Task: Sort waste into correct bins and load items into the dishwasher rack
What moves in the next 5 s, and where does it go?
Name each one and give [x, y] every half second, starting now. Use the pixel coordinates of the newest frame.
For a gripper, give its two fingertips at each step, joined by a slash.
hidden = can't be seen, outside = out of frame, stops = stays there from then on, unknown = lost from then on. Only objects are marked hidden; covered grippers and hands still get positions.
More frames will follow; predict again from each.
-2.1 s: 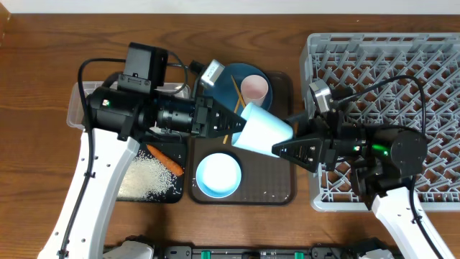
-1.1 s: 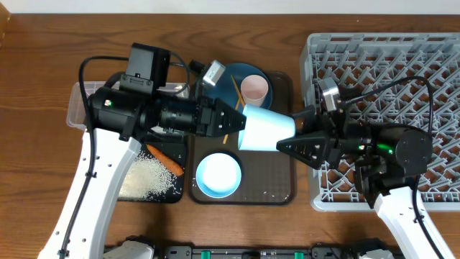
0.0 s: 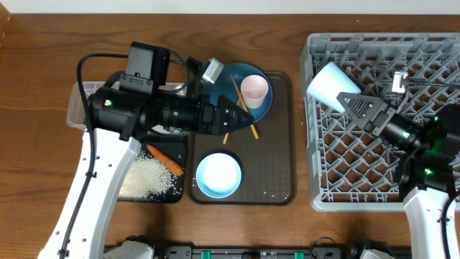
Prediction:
light blue cup: [333, 88] [341, 112] [357, 114] [349, 123] [341, 132] [342, 136] [342, 141] [337, 144] stops
left gripper: [254, 118]/[250, 121] [254, 118]/[250, 121] [254, 118]/[251, 121] [254, 118]/[251, 121] [254, 118]/[251, 121] [254, 118]/[251, 121] [254, 118]/[251, 121] [254, 118]/[251, 121] [254, 118]/[251, 121] [255, 116]/[251, 119] [256, 104]/[253, 109]
right gripper: [338, 96]/[352, 83] [341, 116]/[356, 105] [356, 121]/[364, 104] [346, 125]/[360, 115] [336, 129]/[355, 126] [337, 133]/[356, 131] [337, 138]/[356, 136] [334, 140]/[358, 139] [331, 140]/[360, 140] stops

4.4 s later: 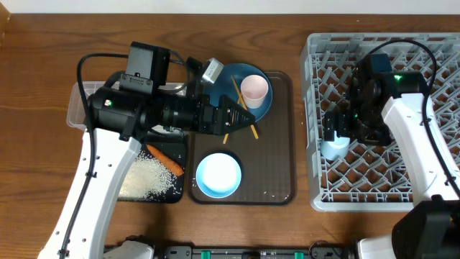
pink cup: [254, 91] [254, 91] [254, 91] [254, 91] [254, 91] [254, 92] [253, 92] [253, 81] [255, 58] [264, 73] [265, 77]
left gripper: [254, 118]/[251, 121] [257, 109]/[253, 114] [254, 85]/[251, 91] [262, 83]/[249, 89] [257, 92]/[243, 94] [253, 93]/[243, 95] [249, 93]/[244, 95] [247, 83]/[243, 86] [240, 62]/[237, 65] [244, 72]/[241, 75] [246, 75]/[243, 78]
right gripper: [328, 140]/[362, 140] [328, 140]/[362, 140] [328, 140]/[362, 140] [328, 140]/[362, 140] [328, 140]/[362, 140] [328, 140]/[362, 140] [328, 140]/[362, 140] [328, 140]/[362, 140] [324, 137]/[355, 135] [299, 124]/[320, 111] [323, 104]/[334, 95]

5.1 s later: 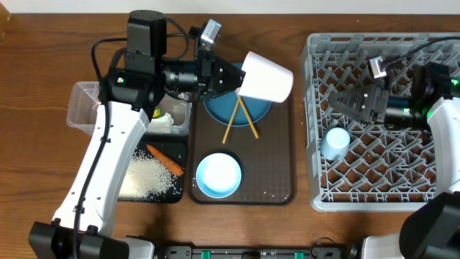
pink cup: [265, 78] [277, 89] [277, 89] [282, 95] [288, 101] [294, 107] [292, 104] [290, 101] [322, 100] [350, 99] [345, 99]
left gripper: [246, 75]/[243, 78] [258, 83]/[255, 86] [259, 84]/[256, 87] [265, 89]/[262, 92] [271, 95]/[268, 98] [277, 100]/[274, 103] [272, 100]/[268, 107] [266, 101]/[262, 112] stops
right gripper: [330, 100]/[339, 92] [303, 116]/[305, 101] [308, 127]/[304, 99] [306, 126]/[306, 99] [304, 126]/[308, 99] [303, 125]/[310, 99] [299, 119]/[309, 96] [295, 112]/[308, 92] [321, 108]/[333, 92] [346, 107]/[357, 92] [341, 106]/[355, 94]

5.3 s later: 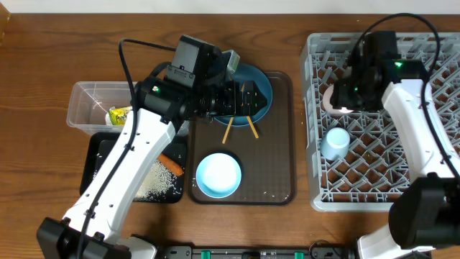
pink cup: [338, 100] [333, 108] stops
left gripper: [267, 99]/[259, 111] [267, 99]/[259, 111] [267, 99]/[259, 111] [267, 99]/[259, 111] [220, 77]/[217, 92] [182, 78]/[174, 94] [148, 85]/[133, 102] [135, 88]/[116, 105] stops
right gripper: [335, 105]/[349, 94] [328, 108]/[347, 103] [329, 101]/[351, 97] [311, 100]/[331, 92] [281, 109]/[296, 100] [256, 124]/[271, 115] [232, 140]/[249, 130] [228, 146]/[244, 137] [239, 138]/[254, 130] [241, 135]/[256, 128] [245, 130]/[259, 124]

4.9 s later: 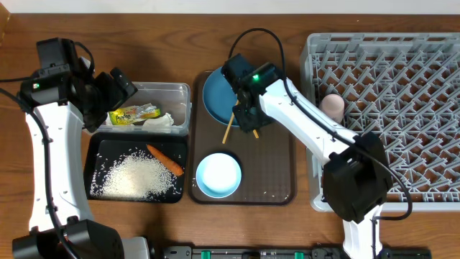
wooden chopstick: [244, 106] [244, 106] [244, 106] hidden hidden [246, 103] [314, 71] [351, 69] [364, 74] [356, 79] [349, 85]
right gripper: [245, 130]/[259, 124] [245, 130]/[259, 124] [247, 136]/[261, 129] [249, 136]/[260, 131] [252, 136]/[259, 132] [256, 132]/[260, 130] [323, 108]/[327, 106] [356, 106]/[361, 105] [367, 110]/[372, 109] [362, 113]/[371, 112] [345, 111]/[360, 109]

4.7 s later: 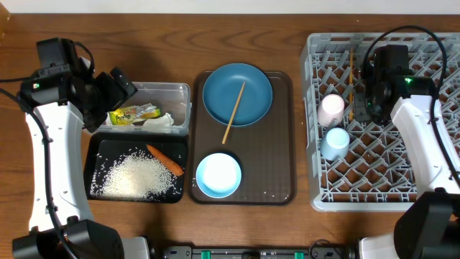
wooden chopstick: [234, 112] [234, 112] [234, 112] [234, 112] [234, 112] [234, 112] [234, 112] [233, 112] [260, 101] [321, 81] [362, 70]
right gripper: [359, 114]/[374, 113] [336, 108]/[351, 106] [247, 106]/[257, 97] [231, 131]/[242, 130] [223, 139]/[234, 143] [219, 137]/[231, 142] [221, 139]/[231, 142] [224, 140]/[229, 142] [261, 135]/[265, 135] [325, 125]/[329, 124] [372, 110]/[377, 109]

